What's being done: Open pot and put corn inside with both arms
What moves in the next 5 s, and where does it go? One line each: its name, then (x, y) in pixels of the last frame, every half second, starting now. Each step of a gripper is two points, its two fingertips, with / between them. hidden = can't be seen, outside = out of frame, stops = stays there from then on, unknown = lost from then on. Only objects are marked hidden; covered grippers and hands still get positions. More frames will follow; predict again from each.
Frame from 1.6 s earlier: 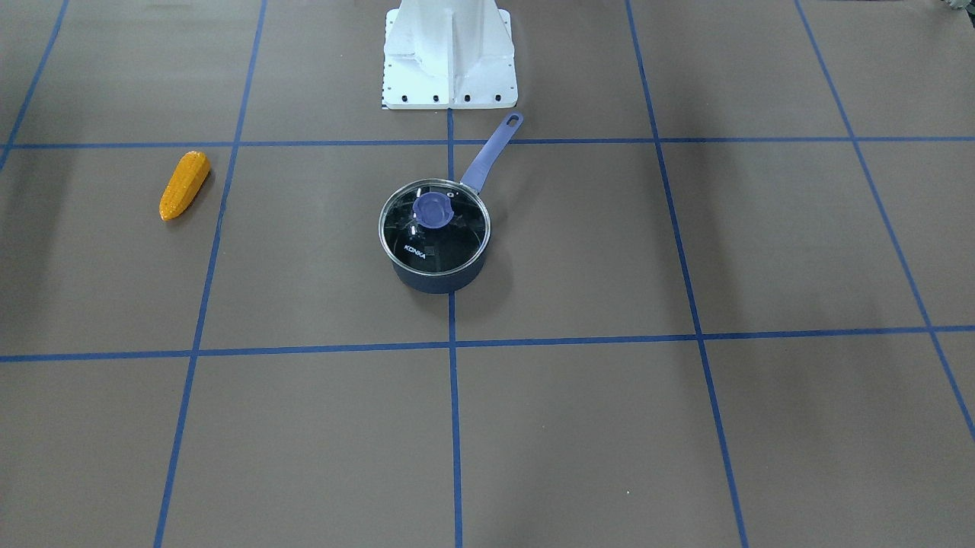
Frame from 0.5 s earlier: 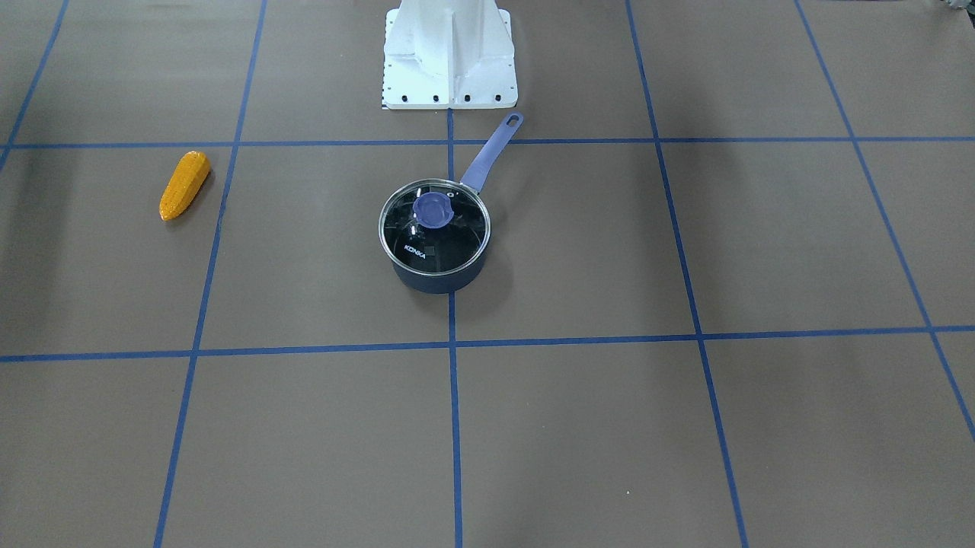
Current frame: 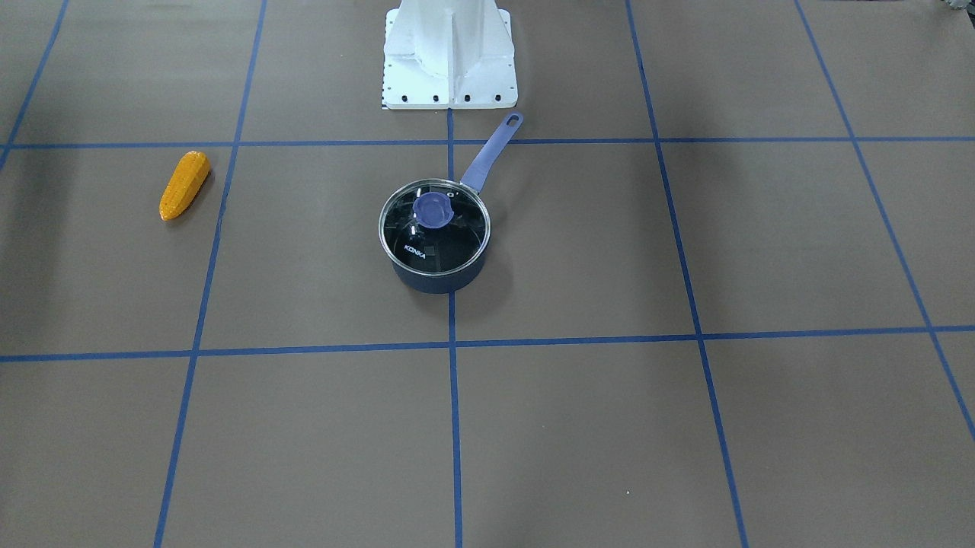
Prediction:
robot's left gripper: outside outside (857, 250)/(795, 225) (665, 255)/(604, 239) (514, 240)/(453, 236) (465, 218)/(407, 227) (457, 204)/(401, 214) (452, 210)/(410, 217) (452, 210)/(410, 218) (450, 212)/(413, 218) (462, 195)/(425, 199)

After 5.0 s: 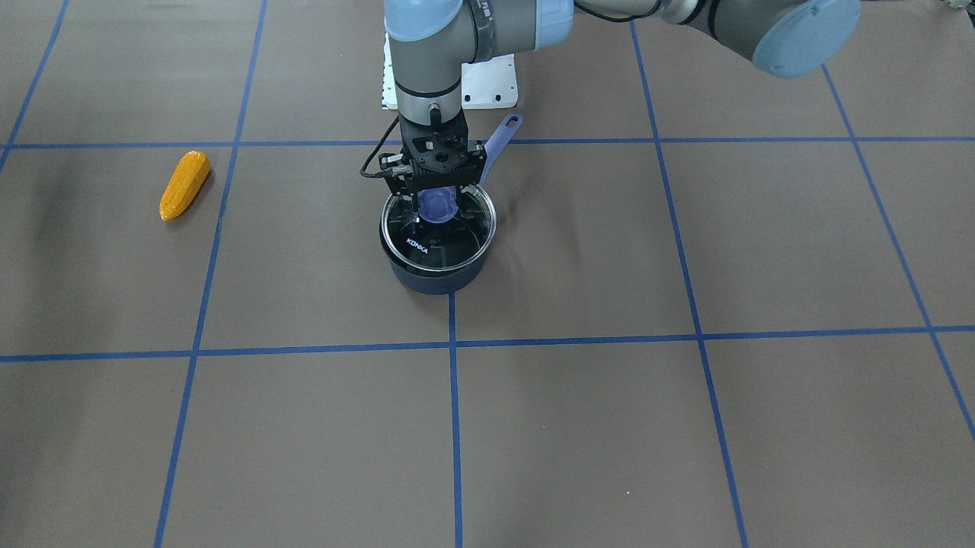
glass lid with blue knob: (439, 225) (548, 223) (657, 222) (729, 214) (754, 209) (760, 212) (766, 215) stops
robot's left gripper: (462, 195)/(425, 199) (561, 179)/(521, 177) (681, 208)/(644, 200) (766, 204)/(731, 192) (790, 203)/(759, 189) (795, 211)/(765, 195) (823, 208)/(777, 183) (903, 205)/(849, 186) outside outside outside
robot's right gripper: outside outside outside outside outside outside outside outside (23, 264)/outside (120, 228)/(61, 232) (184, 211)/(132, 208)

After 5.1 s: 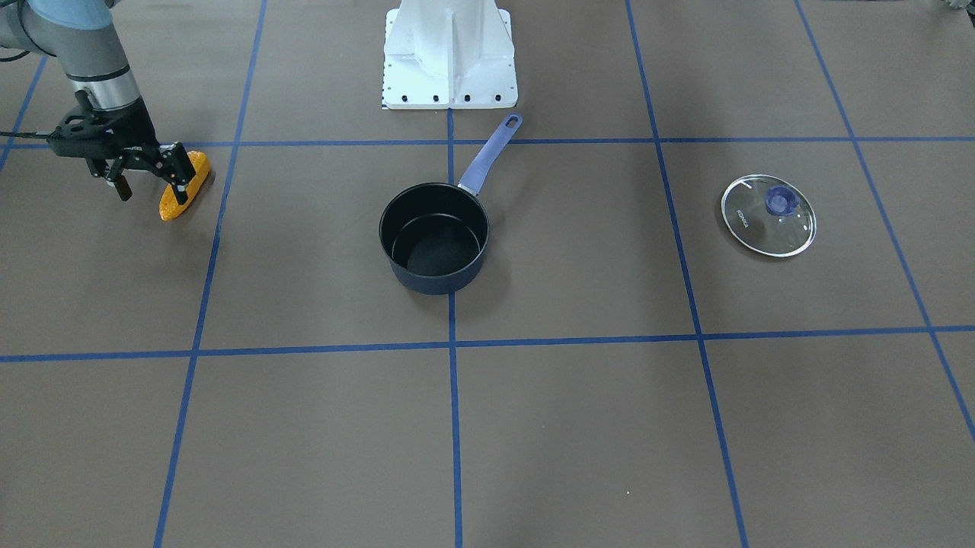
yellow corn cob: (184, 184) (184, 197) (183, 210) (185, 223) (278, 241) (344, 243) (407, 243) (456, 244) stops
robot's right gripper: (194, 207)/(143, 204) (213, 197)/(170, 194) (200, 199)/(177, 198) (209, 228)/(184, 230) (338, 241)/(312, 245) (443, 240)/(418, 243) (474, 237)/(424, 241) (382, 302)/(316, 309) (137, 362)/(52, 380) outside outside

